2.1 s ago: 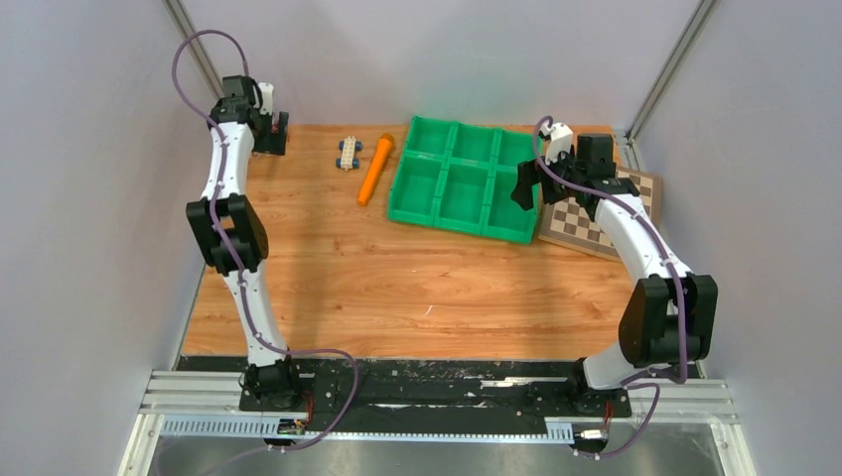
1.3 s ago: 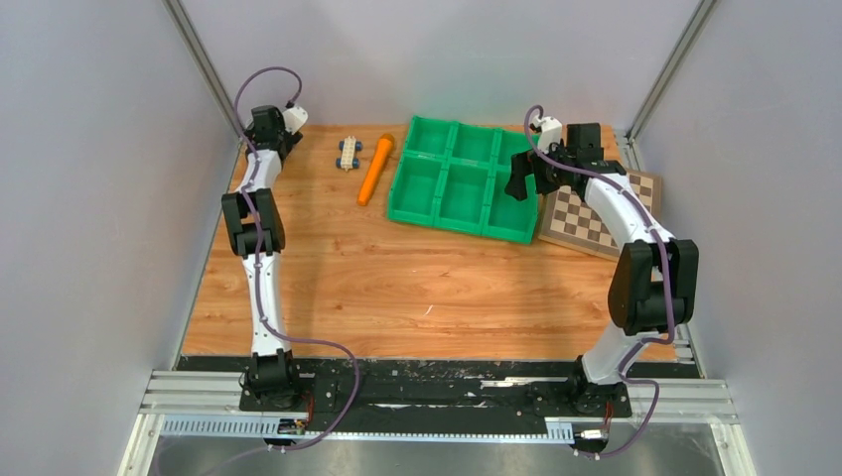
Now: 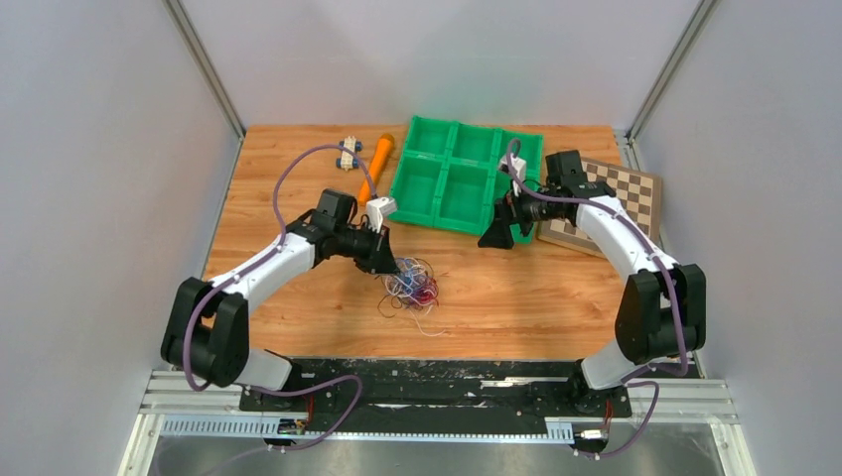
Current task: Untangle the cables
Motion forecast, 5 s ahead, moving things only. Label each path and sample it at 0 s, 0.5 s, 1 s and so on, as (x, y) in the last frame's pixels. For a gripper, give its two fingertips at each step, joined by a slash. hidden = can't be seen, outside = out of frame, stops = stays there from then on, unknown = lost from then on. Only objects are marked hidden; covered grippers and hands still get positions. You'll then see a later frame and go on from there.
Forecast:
thin brown cable: (399, 295) (394, 291) (378, 281) (328, 259) (278, 237) (378, 158) (414, 118) (427, 137) (429, 143) stops
long white cable: (413, 293) (410, 293) (417, 289) (459, 277) (501, 266) (501, 267) (499, 266) (495, 267) (467, 282) (426, 305) (423, 306)
long black cable: (409, 287) (404, 285) (411, 281) (456, 274) (500, 267) (498, 266) (497, 264) (493, 264) (467, 278) (430, 301) (428, 302)
blue cable: (409, 280) (403, 279) (410, 275) (460, 268) (510, 262) (507, 261) (505, 259) (499, 259) (473, 274) (436, 296) (435, 296)
white and pale blue cable: (410, 281) (404, 280) (411, 276) (462, 270) (512, 264) (509, 264) (506, 262) (500, 262) (475, 276) (440, 297) (439, 298)
red cable: (422, 289) (418, 284) (427, 278) (477, 276) (526, 274) (519, 271) (515, 268) (507, 269) (485, 282) (456, 301) (455, 302)
purple cable: (418, 292) (415, 290) (424, 286) (472, 282) (520, 278) (514, 277) (510, 273) (503, 274) (481, 288) (450, 309) (449, 310)
robot's left gripper: (399, 270)/(399, 270) (375, 284)/(391, 286) (370, 278)/(370, 278) (306, 258)/(306, 258) (276, 234)/(276, 234) (362, 137)/(362, 137) (407, 106)/(407, 106) (408, 135)/(429, 146) (387, 268)/(397, 284) (398, 277)/(405, 283) (410, 283)/(415, 285)
robot's right gripper: (479, 243)/(492, 224) (436, 282)/(448, 263) (436, 288)/(438, 286) (513, 272)/(514, 272) (548, 283)/(549, 282) (527, 274)/(528, 273) (522, 266)/(522, 265) (514, 264)/(515, 264) (459, 283)/(459, 282) (475, 305)/(475, 304) (477, 305)/(477, 304)

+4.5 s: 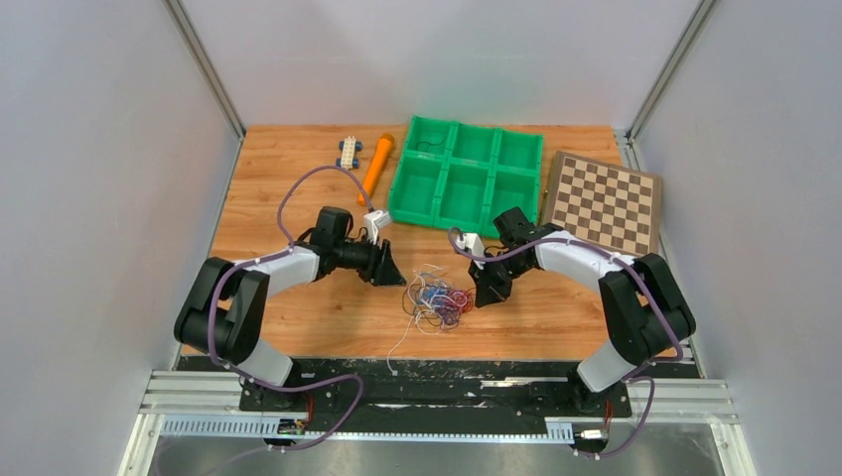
long white cable: (424, 306) (423, 306) (411, 295) (343, 256) (305, 236) (333, 212) (348, 216) (327, 186) (271, 115) (272, 77) (396, 116)
long black cable: (428, 302) (428, 302) (421, 292) (389, 257) (400, 259) (416, 262) (435, 274) (440, 270) (448, 277) (462, 297) (461, 301)
blue cable: (434, 297) (435, 296) (446, 290) (480, 282) (504, 285) stops
white and pale blue cable: (438, 298) (439, 297) (451, 291) (491, 283) (513, 285) stops
red cable: (454, 302) (456, 301) (473, 296) (522, 292) (541, 294) stops
purple cable: (449, 310) (450, 310) (464, 305) (510, 300) (531, 303) stops
robot's left gripper: (399, 277)/(406, 283) (410, 284)/(415, 286) (382, 258)/(382, 258) (261, 220)/(261, 220) (233, 193)/(233, 193) (301, 168)/(301, 168) (309, 163)/(309, 163) (304, 149)/(304, 149) (174, 24)/(174, 24) (254, 25)/(254, 25) (367, 40)/(367, 40)
robot's right gripper: (476, 305)/(476, 305) (477, 305)/(477, 304) (509, 295)/(509, 294) (572, 304)/(573, 303) (586, 307)/(586, 306) (525, 257)/(541, 229) (412, 275)/(417, 245) (386, 247)/(387, 243) (440, 277)/(440, 276) (444, 294)/(450, 272) (462, 232)/(476, 212)

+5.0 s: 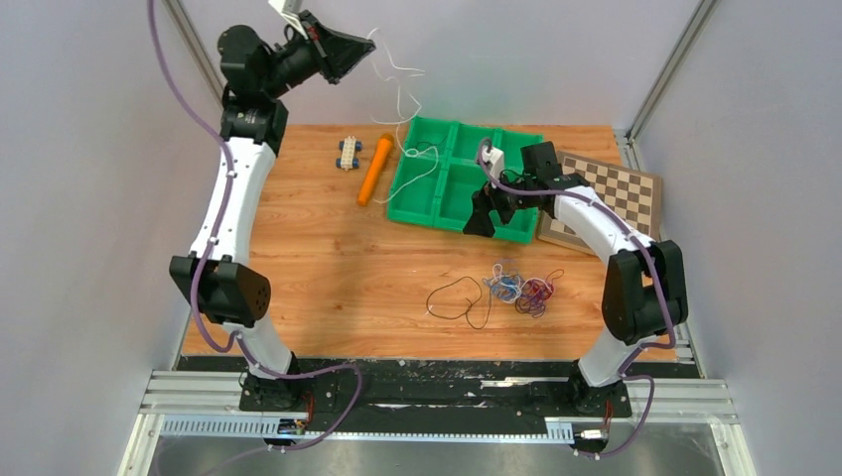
long white cable: (404, 118) (404, 117) (405, 116) (407, 122) (416, 155) (416, 180) (415, 183) stops
long black cable: (460, 301) (460, 301) (460, 301) (460, 301) (460, 301) (460, 301) (460, 301) (460, 301) (456, 299) (433, 291) (421, 289)
blue cable: (504, 285) (504, 285) (504, 285) (504, 285) (504, 285) (504, 285) (504, 286) (505, 287) (500, 287) (467, 282) (449, 281)
white and pale blue cable: (513, 285) (513, 285) (513, 285) (513, 285) (513, 285) (513, 285) (513, 286) (513, 287) (507, 287) (468, 281) (451, 279)
red cable: (538, 292) (538, 292) (538, 292) (538, 292) (538, 292) (538, 292) (538, 292) (538, 292) (532, 290) (491, 282) (468, 281)
purple cable: (531, 301) (531, 301) (531, 301) (531, 301) (531, 301) (531, 301) (531, 301) (531, 301) (526, 299) (490, 291) (470, 289)
robot's left gripper: (370, 42)/(370, 42) (383, 81)/(383, 81) (375, 29)/(375, 29) (383, 40)/(383, 40) (402, 126)/(402, 126) (403, 180)/(403, 180) (421, 188)/(421, 188) (409, 179)/(428, 184) (377, 188)/(399, 198) (393, 259)/(403, 272) (417, 261)/(426, 270)
robot's right gripper: (463, 231)/(477, 211) (461, 232)/(476, 214) (458, 221)/(472, 203) (458, 222)/(472, 205) (458, 223)/(473, 207) (460, 223)/(475, 208) (465, 220)/(480, 207) (483, 240)/(499, 221) (496, 297)/(508, 279) (449, 267)/(449, 267) (434, 276)/(434, 275)

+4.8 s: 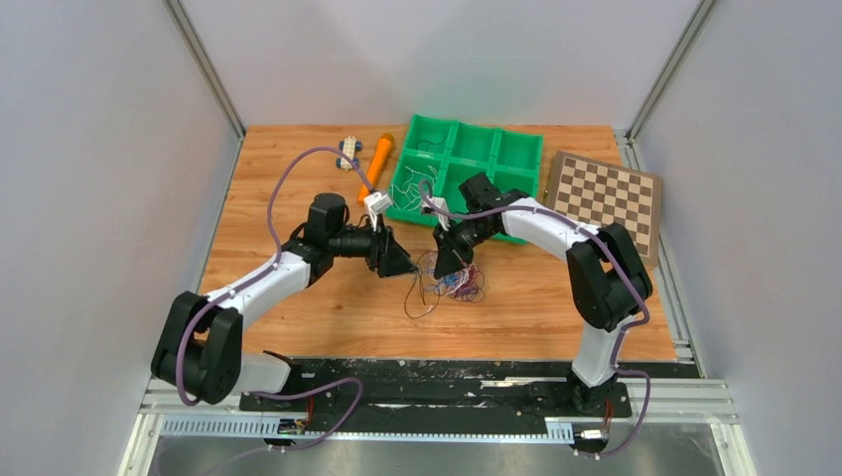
long black cable: (424, 289) (415, 288) (415, 282) (416, 277) (422, 272) (421, 265) (409, 242) (417, 194) (424, 146) (432, 115) (435, 122)
blue cable: (449, 280) (451, 281) (471, 279) (487, 274) (490, 270) (495, 269) (507, 264) stops
white and pale blue cable: (450, 279) (453, 280) (471, 279) (488, 277) (492, 272) (497, 271) (508, 267) stops
red cable: (467, 280) (471, 283) (484, 285) (494, 285) (493, 284) (495, 282) (501, 277) stops
purple cable: (468, 288) (472, 291) (484, 292) (494, 292) (493, 292) (495, 291) (501, 288) (504, 286) stops
robot's left gripper: (411, 258)/(419, 269) (418, 260)/(418, 260) (347, 215)/(347, 215) (359, 244)/(359, 244) (423, 274)/(429, 285) (432, 282)/(439, 295) (408, 257)/(408, 257) (422, 136)/(422, 136) (437, 85)/(437, 85) (445, 115)/(445, 115) (458, 128)/(458, 128)
robot's right gripper: (436, 275)/(436, 274) (442, 281)/(444, 277) (480, 283)/(486, 276) (490, 281)/(491, 280) (474, 276)/(475, 275) (475, 276)/(476, 276) (502, 270)/(503, 270) (506, 267)/(507, 267) stops

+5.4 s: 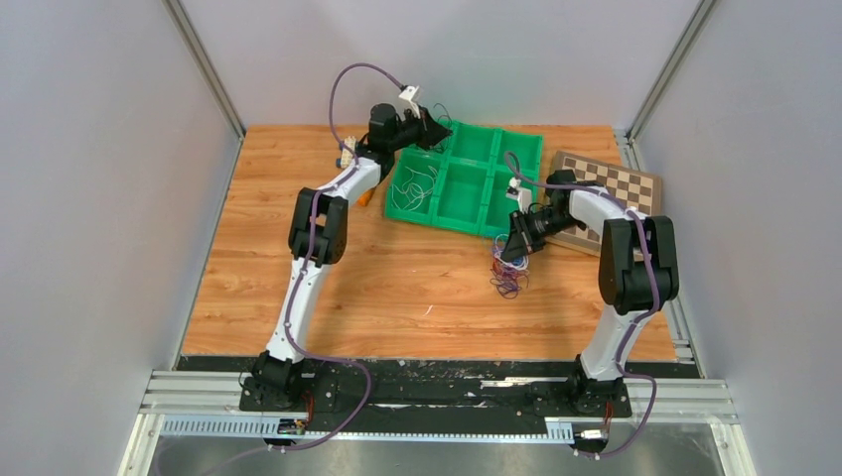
blue cable: (509, 259) (505, 255) (457, 278) (438, 294) (441, 295) (437, 290) (391, 273) (300, 268) (381, 282) (384, 299) (381, 302)
white and pale blue cable: (510, 260) (506, 258) (457, 281) (434, 294) (438, 298) (434, 299) (394, 273) (302, 271) (390, 286) (386, 299) (378, 304)
red cable: (507, 274) (503, 270) (472, 280) (455, 280) (457, 280) (460, 281) (476, 275) (506, 267) stops
purple cable: (508, 283) (506, 280) (477, 287) (465, 289) (465, 290) (468, 293) (494, 284) (525, 283) (511, 285) stops
robot's left gripper: (450, 130)/(450, 130) (418, 128)/(437, 132) (344, 125)/(371, 138) (399, 272)/(406, 294) (431, 291)/(432, 302) (423, 305)/(423, 305) (360, 265)/(360, 265) (299, 265)/(299, 265) (365, 271)/(365, 271) (350, 285)/(359, 303) (357, 288)/(362, 299)
robot's right gripper: (502, 260)/(502, 260) (497, 259)/(498, 258) (459, 270)/(463, 266) (472, 284)/(481, 274) (465, 288)/(473, 282) (468, 289)/(469, 288) (502, 280)/(502, 279) (534, 282)/(535, 282) (500, 276)/(513, 262) (443, 291)/(449, 274) (396, 301)/(400, 287)

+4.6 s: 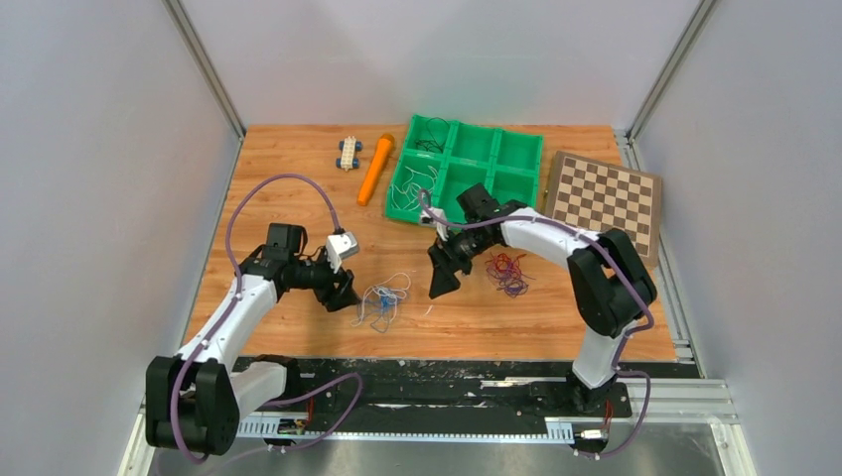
blue cable: (384, 302) (380, 302) (378, 299) (379, 286) (380, 282) (382, 254) (340, 138) (368, 99) (440, 106) hidden hidden
white and pale blue cable: (384, 301) (377, 304) (374, 303) (377, 294) (379, 290) (389, 275) (397, 276) (403, 282) stops
robot's left gripper: (351, 282)/(360, 300) (358, 290)/(363, 302) (363, 305)/(364, 314) (365, 302)/(366, 312) (368, 310)/(368, 313) (368, 235)/(368, 235) (326, 104)/(326, 104) (346, 68)/(346, 68) (437, 96)/(437, 96) (468, 100)/(468, 100) (449, 142)/(462, 154)
robot's right gripper: (430, 295)/(437, 280) (391, 306)/(395, 293) (386, 303)/(387, 303) (387, 291)/(388, 290) (388, 292)/(388, 292) (409, 277)/(410, 276) (419, 289)/(420, 289) (421, 292)/(430, 279) (490, 246)/(507, 234) (500, 239)/(519, 231) (494, 235)/(510, 229)

